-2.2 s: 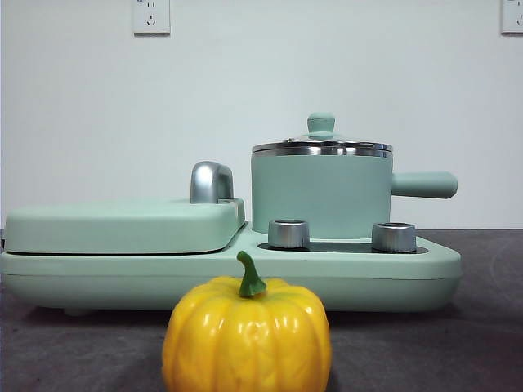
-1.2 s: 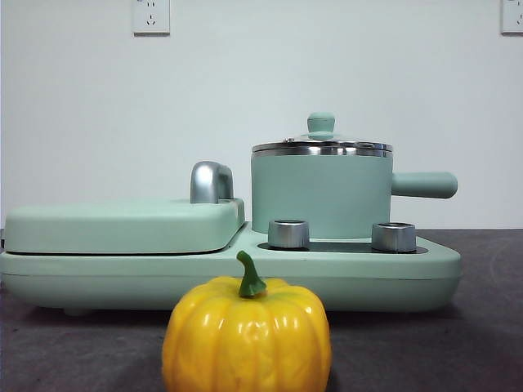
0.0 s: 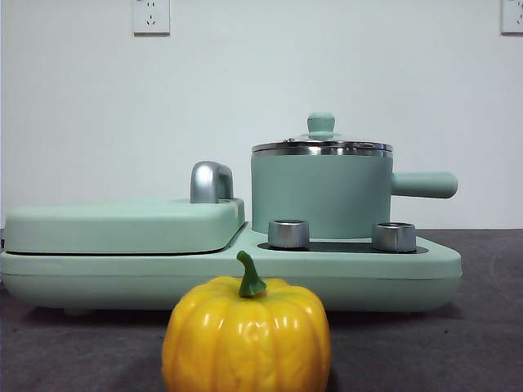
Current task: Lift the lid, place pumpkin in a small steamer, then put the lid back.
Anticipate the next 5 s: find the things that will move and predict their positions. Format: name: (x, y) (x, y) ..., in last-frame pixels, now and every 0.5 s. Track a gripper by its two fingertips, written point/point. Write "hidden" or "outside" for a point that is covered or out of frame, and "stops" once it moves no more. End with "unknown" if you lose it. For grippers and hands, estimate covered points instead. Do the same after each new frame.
left gripper: outside (46, 26)/(40, 31) (75, 25)/(63, 32) (96, 18)/(75, 29) (147, 6)/(123, 22) (217, 34)/(191, 49) (273, 60)/(247, 73) (317, 85)/(290, 96) (336, 108)/(310, 116) (339, 122)/(315, 128) (338, 124)/(317, 129)
right gripper: outside (462, 25)/(467, 30) (428, 37)/(438, 41) (424, 39)/(447, 43) (419, 35)/(445, 41) stops

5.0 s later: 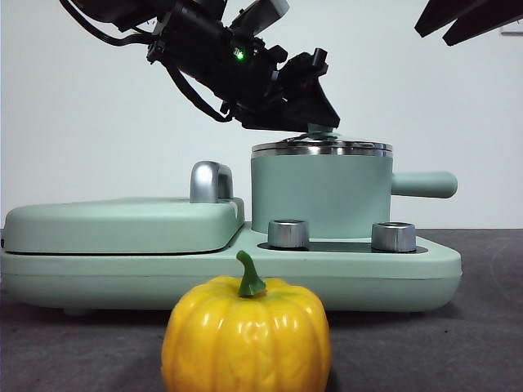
glass lid with green knob: (322, 139) (324, 138) (322, 129) (300, 93) (228, 61) (150, 62) (109, 47) (106, 42) stops
yellow toy pumpkin: (247, 340) (247, 340) (247, 340) (247, 340) (247, 340) (247, 340) (247, 340) (247, 340) (247, 340) (246, 340) (259, 335)
left gripper: (338, 124)/(316, 129) (337, 125)/(326, 129) (335, 115)/(324, 119) (313, 72)/(302, 78) (244, 38)/(234, 45) (172, 42)/(164, 48) (133, 22)/(125, 30) (130, 17)/(122, 24) stops
right gripper: (418, 33)/(446, 42) (418, 33)/(446, 42) (418, 33)/(446, 42) (418, 33)/(446, 42) (415, 31)/(443, 41) (389, 36)/(414, 48) (324, 71)/(347, 88) (272, 181)/(295, 183) (244, 282)/(268, 264) (231, 336)/(258, 309) (241, 342)/(271, 313)

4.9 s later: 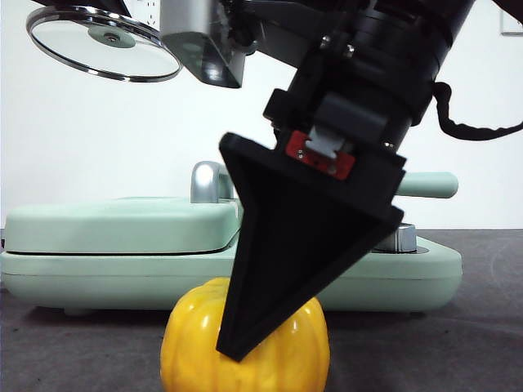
glass lid with green knob: (105, 42) (105, 42) (105, 42) (105, 42) (105, 42) (106, 42) (106, 41) (108, 39) (108, 38) (108, 38) (116, 37)
yellow toy pumpkin: (245, 341) (311, 311) (411, 158) (405, 58) (354, 75) (322, 131) (313, 163) hidden hidden hidden hidden
left gripper: (130, 17)/(122, 24) (130, 17)/(122, 24) (130, 17)/(122, 24) (130, 17)/(122, 24) (130, 17)/(122, 24) (130, 17)/(122, 24) (131, 16)/(123, 23) (132, 14)/(124, 22) (132, 14)/(124, 21) (132, 14)/(124, 21) (140, 11)/(132, 18)
right gripper: (228, 355)/(255, 325) (290, 289)/(332, 264) (377, 121)/(451, 102) (367, 25)/(455, 30) (323, 56)/(388, 55) (294, 119)/(346, 115) (284, 158)/(331, 155) (282, 190)/(328, 186) (280, 180)/(325, 176) (290, 80)/(337, 88) (339, 49)/(391, 61)

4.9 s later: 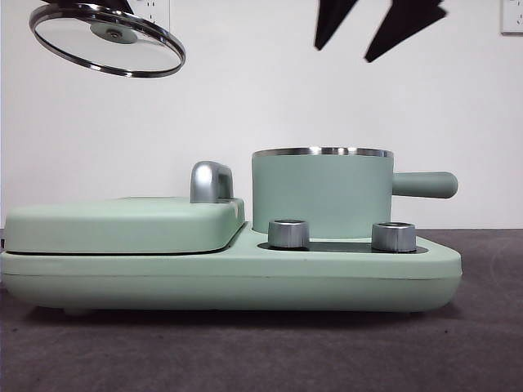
glass lid with green knob: (108, 38) (147, 30) (212, 44) (284, 68) (318, 97) (324, 117) (322, 129) (323, 137) stops
left gripper: (132, 14)/(124, 21) (170, 1)/(162, 8) (232, 17)/(223, 26) (300, 43)/(289, 51) (332, 75)/(320, 82) (338, 99)/(327, 104) (337, 111)/(325, 116) (337, 121)/(325, 126) (335, 125)/(324, 130) (336, 124)/(314, 129) (326, 89)/(297, 97)
right gripper: (318, 48)/(368, 60) (420, 50)/(478, 62) (482, 34)/(521, 51) (502, 32)/(521, 49) (510, 34)/(521, 51) (514, 36)/(521, 54) (514, 37)/(521, 54) (514, 37)/(521, 54) (514, 37)/(521, 54) (514, 37)/(521, 54) (510, 34)/(521, 52)

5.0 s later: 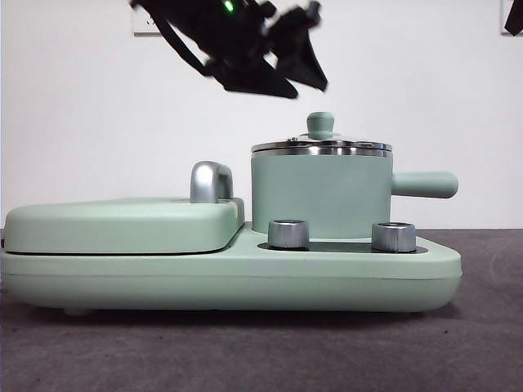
left gripper: (325, 87)/(296, 96) (226, 74)/(194, 91) (153, 71)/(117, 93) (109, 83)/(70, 106) (91, 93)/(85, 98) (89, 91)/(84, 96) (36, 85)/(30, 90) outside outside outside outside
right gripper: (510, 33)/(521, 51) (488, 34)/(519, 53) (444, 43)/(503, 63) (424, 54)/(481, 77) (451, 54)/(458, 59) (452, 54)/(458, 59) (452, 54)/(458, 59) (452, 54)/(458, 59) (451, 53)/(458, 58) (481, 47)/(487, 52) outside

